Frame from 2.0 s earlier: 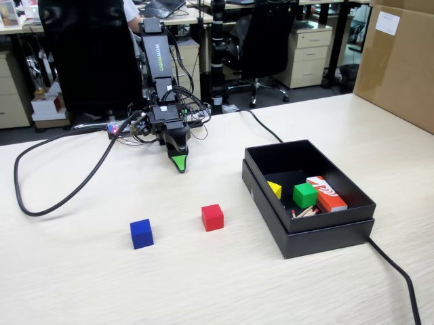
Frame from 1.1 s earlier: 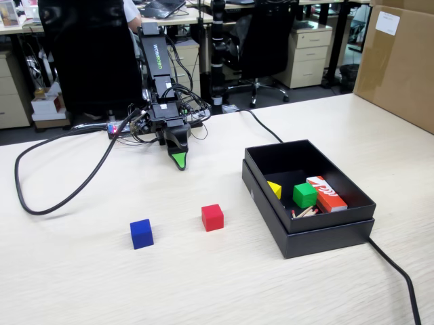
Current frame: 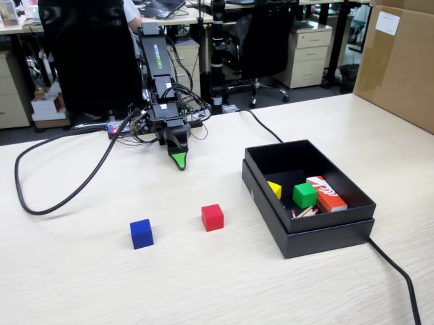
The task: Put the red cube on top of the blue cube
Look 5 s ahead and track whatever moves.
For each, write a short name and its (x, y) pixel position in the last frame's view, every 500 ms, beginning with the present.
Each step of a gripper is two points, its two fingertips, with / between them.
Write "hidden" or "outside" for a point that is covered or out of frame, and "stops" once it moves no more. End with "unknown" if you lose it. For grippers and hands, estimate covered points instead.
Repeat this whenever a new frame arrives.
black robot gripper: (182, 169)/(182, 167) (182, 169)/(182, 167) (187, 169)/(187, 167) (189, 165)/(189, 163) (193, 148)/(194, 146) (195, 137)/(196, 135) (191, 128)/(193, 126) (187, 135)/(194, 127) (185, 140)/(192, 138) (185, 142)/(189, 145) (185, 142)/(189, 146)

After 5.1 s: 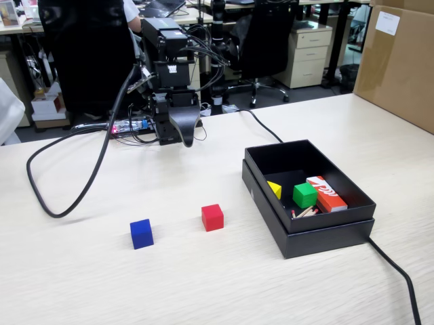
red cube: (212, 217) (212, 217) (212, 217) (212, 217) (212, 217) (211, 216) (202, 201) (172, 161) (145, 168) (142, 203) (139, 210)
black robot gripper: (185, 142)/(189, 146) (191, 142)/(197, 145) (201, 159)/(211, 164) (208, 182)/(218, 190) (210, 202)/(219, 211) (210, 216)/(218, 226) (202, 203)/(206, 211) (173, 165)/(174, 173) (147, 173)/(147, 181) (144, 207)/(144, 217) (141, 213)/(141, 223)

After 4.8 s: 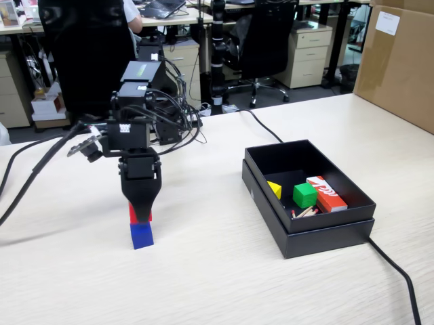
red cube: (140, 210) (138, 211) (139, 213) (139, 218) stops
black robot gripper: (142, 213)/(142, 223) (140, 214)/(140, 224) (141, 216)/(141, 227) (141, 220)/(141, 231) (140, 221)/(143, 235) (146, 213)/(151, 226) (159, 193)/(169, 199) (174, 187)/(185, 188) (190, 190)/(200, 185) (201, 191)/(209, 182) (191, 179)/(195, 174)

